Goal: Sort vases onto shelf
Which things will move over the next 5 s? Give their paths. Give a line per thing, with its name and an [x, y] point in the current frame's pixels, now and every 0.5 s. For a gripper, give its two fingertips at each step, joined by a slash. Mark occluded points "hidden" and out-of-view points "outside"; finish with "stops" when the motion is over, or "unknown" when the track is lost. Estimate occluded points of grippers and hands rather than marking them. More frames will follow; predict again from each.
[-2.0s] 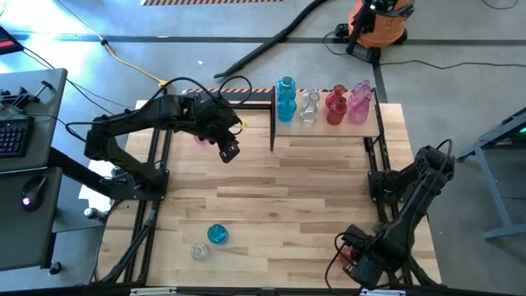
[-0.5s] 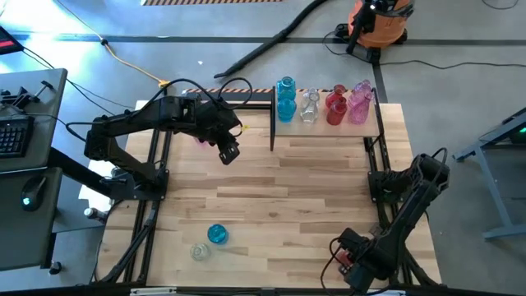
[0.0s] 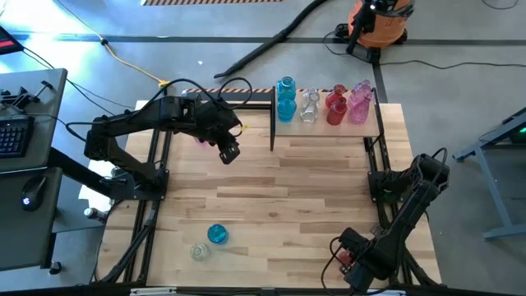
red glass vase: [346, 258] [348, 256] [350, 246] [351, 229] [349, 206] [342, 183] [340, 168] [339, 151] [338, 138] [337, 132] [336, 125]
robot's left gripper: [235, 139]/[238, 143] [235, 139]/[238, 143] [235, 139]/[237, 143] [235, 139]/[237, 144] [236, 139]/[237, 144] [236, 139]/[237, 144] [236, 139]/[237, 144] [235, 133]/[236, 138] [235, 129]/[236, 134] stops
robot's right gripper: [360, 252]/[360, 252] [361, 251]/[361, 251] [360, 244]/[360, 244] [359, 225]/[359, 225] [361, 201]/[361, 201] [353, 180]/[353, 180] [348, 165]/[348, 165] [347, 148]/[347, 148] [348, 132]/[348, 132] [344, 125]/[344, 125] [343, 117]/[343, 117]

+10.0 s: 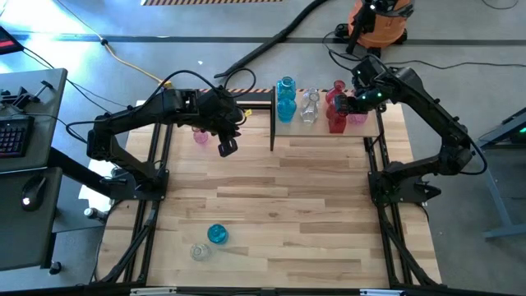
robot's left gripper: [238, 129]/[240, 133] [238, 129]/[240, 133] [238, 129]/[240, 133] [238, 129]/[239, 133] [238, 129]/[240, 133] [238, 129]/[240, 133] [241, 127]/[243, 131] [245, 127]/[247, 131] [248, 147]/[249, 152] [239, 164]/[240, 168] [220, 188]/[220, 193]
robot's right gripper: [345, 112]/[345, 112] [344, 111]/[347, 111] [342, 112]/[348, 112] [344, 100]/[350, 100] [339, 111]/[344, 110] [332, 125]/[337, 122] [329, 128]/[333, 125] [325, 126]/[330, 123] [323, 122]/[328, 119] [323, 122]/[328, 120] [320, 139]/[325, 137]

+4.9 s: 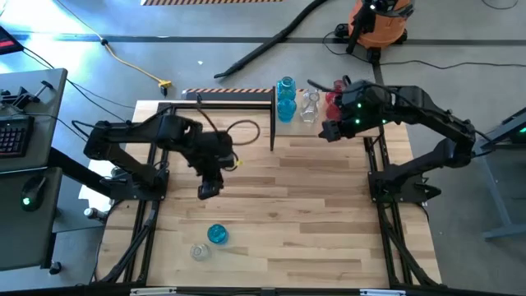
blue glass vase: [218, 234] [218, 234] [218, 234] [218, 234] [218, 234] hidden hidden hidden hidden [241, 220] [253, 199]
robot's left gripper: [222, 183]/[222, 187] [212, 208]/[211, 214] [212, 225]/[210, 230] [212, 232]/[210, 237] [213, 233]/[212, 238] [215, 233]/[213, 238] [215, 234]/[215, 235] [217, 232]/[217, 233] [223, 228]/[223, 228] [235, 219]/[235, 219] [250, 195]/[250, 195]
robot's right gripper: [320, 136]/[325, 134] [315, 153]/[321, 152] [298, 170]/[304, 168] [293, 176]/[299, 174] [293, 177]/[299, 174] [293, 177]/[299, 174] [293, 177]/[299, 174] [293, 178]/[299, 176] [297, 184]/[302, 180] [295, 188]/[303, 181] [292, 192]/[298, 180]

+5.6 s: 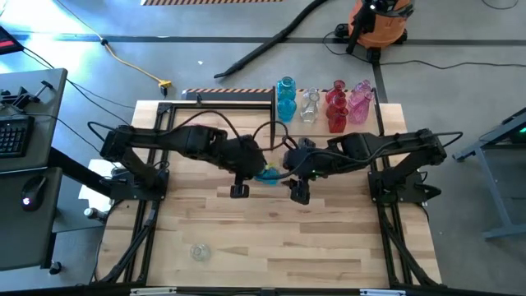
blue glass vase: [267, 173] [274, 167] [276, 166] [277, 164] [277, 160] [278, 157] [280, 157] [282, 158] [284, 158] stops
robot's left gripper: [259, 173]/[259, 173] [266, 167]/[266, 167] [267, 166]/[267, 167] [267, 162]/[267, 163] [268, 156]/[268, 157] [270, 156]/[270, 157] [274, 155]/[274, 156] [276, 154]/[276, 155] stops
robot's right gripper: [283, 183]/[285, 168] [281, 174]/[284, 158] [280, 173]/[283, 158] [282, 178]/[286, 161] [279, 170]/[282, 151] [280, 166]/[284, 147] [279, 170]/[281, 152] [279, 170]/[282, 152] [280, 169]/[283, 153] stops

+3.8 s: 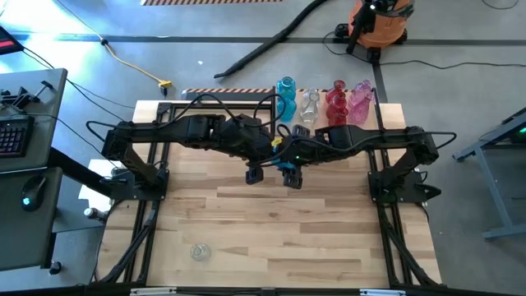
blue glass vase: [284, 158] [285, 157] [287, 156] [288, 155] [297, 138] [302, 107] [321, 69] [333, 49] [328, 61] [325, 72] [325, 85]
robot's left gripper: [276, 155]/[276, 155] [277, 153]/[277, 155] [277, 149]/[277, 152] [276, 144]/[277, 149] [270, 131]/[272, 136] [267, 128]/[269, 133] stops
robot's right gripper: [279, 169]/[283, 153] [281, 169]/[284, 153] [281, 169]/[285, 153] [284, 167]/[290, 152] [291, 149]/[297, 133] [292, 117]/[299, 102] [307, 74]/[318, 58] [322, 52]/[335, 36] [316, 67]/[327, 51] [313, 79]/[322, 62] [314, 92]/[323, 75]

